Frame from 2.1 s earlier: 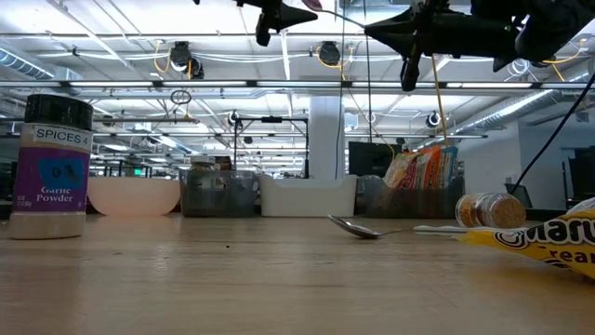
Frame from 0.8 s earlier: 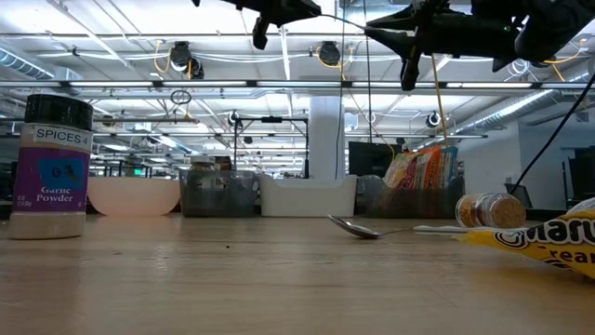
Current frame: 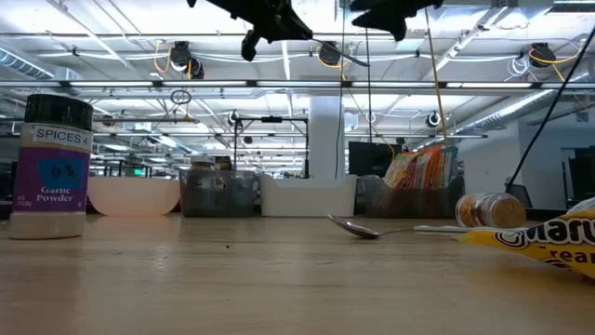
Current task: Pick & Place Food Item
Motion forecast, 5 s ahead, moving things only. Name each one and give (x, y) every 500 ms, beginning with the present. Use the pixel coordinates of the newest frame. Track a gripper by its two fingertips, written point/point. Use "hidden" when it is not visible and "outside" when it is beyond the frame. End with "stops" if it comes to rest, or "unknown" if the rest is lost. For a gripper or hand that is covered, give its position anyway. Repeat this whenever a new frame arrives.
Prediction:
blue-handled metal spoon: (329, 46) (328, 46) (330, 44) (331, 43) (332, 41) (335, 36) (331, 54) (316, 105) (306, 117) (303, 77) (300, 38)
robot's left gripper: (310, 34)/(311, 33) (309, 33)/(310, 32) (310, 31)/(311, 29) (311, 30)/(311, 29) (312, 31)/(315, 25) (309, 10)/outside outside outside outside (268, 19)/(273, 5) (285, 28)/(289, 13)
robot's right gripper: (350, 8)/(352, 22) (327, 42)/(333, 49) (324, 54)/(330, 58) (324, 56)/(325, 56) (325, 56)/(325, 56) (323, 44)/(323, 44) (326, 54)/(326, 54) (311, 113)/(311, 113) (302, 141)/(302, 141) (294, 73)/(294, 73) (283, 28)/(283, 28)

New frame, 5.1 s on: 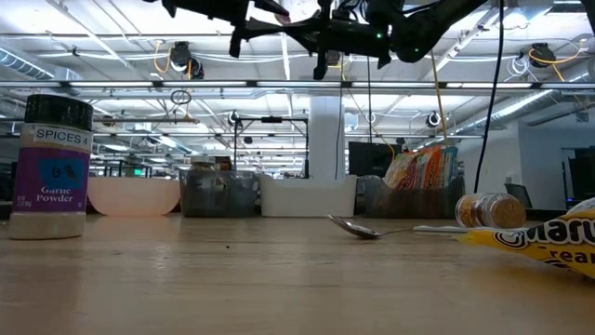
blue-handled metal spoon: (299, 30) (301, 26) (302, 21) (294, 15) (294, 15) (292, 14) (290, 22) (288, 31) (286, 37) (286, 37) (292, 33)
robot's left gripper: (285, 27)/(289, 12) (282, 25)/(286, 10) (281, 20)/(284, 5) (280, 17)/(283, 3) (281, 11)/(281, 9) (282, 7)/(283, 7) (281, 27)/(281, 26) (289, 38)/(289, 37) (290, 39)/(291, 38) (291, 39)/(291, 38) (293, 32)/(294, 24)
robot's right gripper: (283, 26)/(283, 26) (289, 22)/(289, 22) (286, 16)/(286, 16) (278, 11)/(278, 11) (278, 12)/(278, 12) (284, 5)/(283, 14) (291, 9)/(289, 27) (289, 18)/(288, 34) (287, 25)/(287, 38) (287, 31)/(287, 32) (288, 29)/(288, 29)

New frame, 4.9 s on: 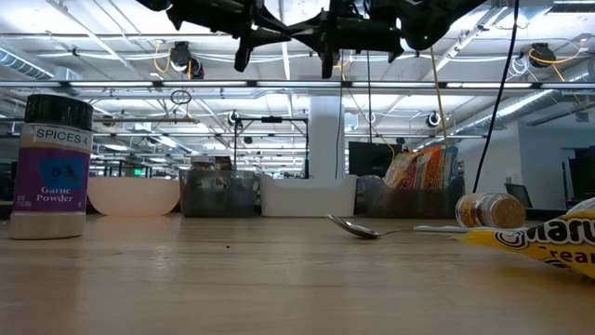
blue-handled metal spoon: (290, 33) (297, 31) (309, 24) (308, 21) (306, 22) (297, 28) (290, 57) (287, 62) (310, 95) (312, 118) (314, 141)
robot's left gripper: (292, 35)/(293, 30) (291, 33)/(293, 16) (291, 37)/(295, 17) (305, 37)/(308, 16) (307, 36)/(309, 26) (304, 36)/(304, 36) (294, 64)/(294, 64) (286, 74)/(287, 74) (303, 104)/(303, 104) (302, 148)/(303, 147) (302, 156)/(302, 156)
robot's right gripper: (287, 32)/(287, 32) (297, 28)/(297, 28) (310, 21)/(310, 21) (310, 15)/(310, 15) (310, 15)/(310, 15) (309, 14)/(310, 18) (319, 17)/(319, 31) outside/(328, 13) outside outside/(373, 9) (391, 18)/(389, 35)

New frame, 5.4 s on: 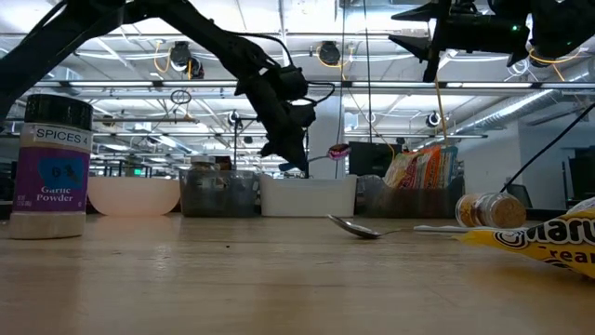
blue-handled metal spoon: (315, 159) (313, 175) (310, 185) (311, 186) hidden hidden hidden hidden hidden hidden hidden
robot's left gripper: (307, 167)/(307, 167) (303, 184)/(303, 184) (300, 195)/(300, 195) (300, 191)/(300, 191) (299, 192)/(300, 191) (296, 190)/(300, 189) (311, 85)/(319, 81) (260, 2)/outside (254, 18)/(261, 0) (270, 37)/(274, 11) (265, 22)/outside
robot's right gripper: (391, 18)/(389, 36) (390, 21)/(389, 38) (389, 27)/(388, 44) (389, 29)/(388, 45) (388, 28)/(387, 45) (387, 26)/(386, 43) (387, 26)/(386, 43) (387, 27)/(386, 44) (384, 42)/(384, 59) (383, 55)/(384, 71) (384, 61)/(387, 76)

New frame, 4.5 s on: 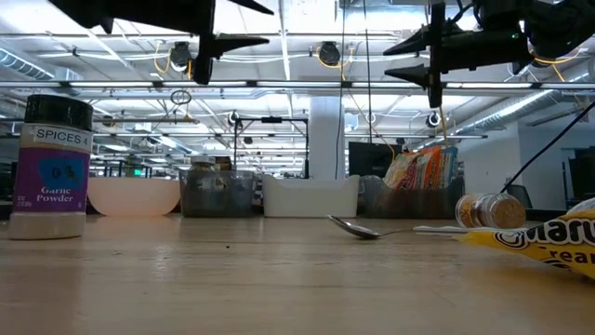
robot's left gripper: (270, 37)/(274, 11) (265, 22)/outside outside (154, 42)/(153, 15) (200, 40)/(198, 9) (261, 12)/outside (279, 23)/outside outside outside outside outside
robot's right gripper: (383, 55)/(384, 71) (384, 61)/(387, 76) (379, 72)/(383, 88) (362, 99)/(368, 114) (334, 67)/(335, 87) outside/(338, 23) outside outside outside (399, 20)/(409, 58) (454, 149)/(488, 169)

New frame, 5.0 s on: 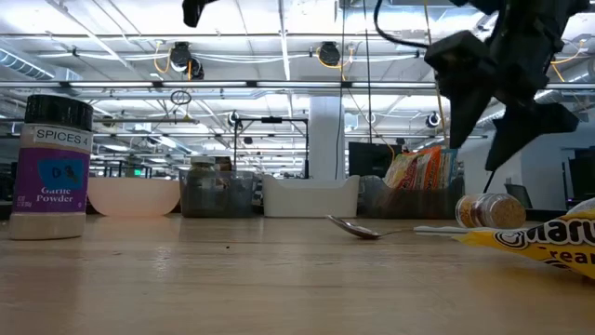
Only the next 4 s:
small jar of brown spice: (491, 211) (487, 211) (485, 211) (473, 202) (447, 179) (421, 156) (405, 142) hidden hidden
robot's left gripper: outside (260, 9)/outside (261, 9)/outside (261, 10)/outside (260, 10)/outside (260, 11)/outside (260, 16)/outside (311, 1)/outside outside
robot's right gripper: (454, 149)/(488, 169) (456, 186)/(495, 201) (464, 223)/(505, 233) (455, 220)/(494, 231) (486, 247)/(523, 256) (463, 225)/(493, 237) (345, 81)/(357, 107) (332, 12)/(332, 40) outside

